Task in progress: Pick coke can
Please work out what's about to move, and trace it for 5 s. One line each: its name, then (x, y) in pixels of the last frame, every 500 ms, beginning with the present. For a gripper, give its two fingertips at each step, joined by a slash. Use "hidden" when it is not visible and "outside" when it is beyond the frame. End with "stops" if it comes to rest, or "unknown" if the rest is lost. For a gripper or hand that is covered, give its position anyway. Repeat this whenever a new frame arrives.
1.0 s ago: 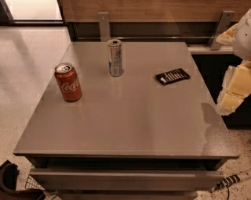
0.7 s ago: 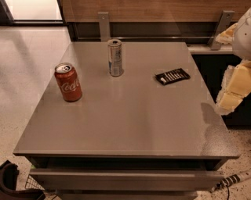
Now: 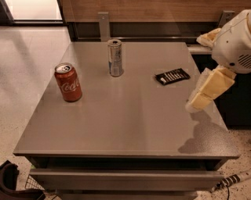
robot gripper: (189, 108)/(198, 39) (155, 114)/(169, 51) (128, 114)/(147, 55) (118, 114)/(137, 58) (102, 117)/(122, 63) (87, 118)/(107, 66) (79, 113)/(99, 65) (70, 106)/(91, 61) (60, 98)/(82, 56) (54, 91)/(71, 64) (51, 87)/(65, 68)

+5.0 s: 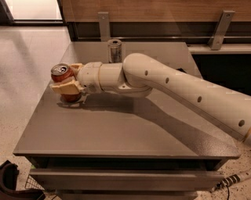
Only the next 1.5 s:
red coke can: (66, 83) (65, 83) (64, 82) (59, 69)
robot gripper: (51, 87)/(65, 68) (50, 86)/(64, 68) (50, 85)/(63, 66) (44, 72)/(58, 52)

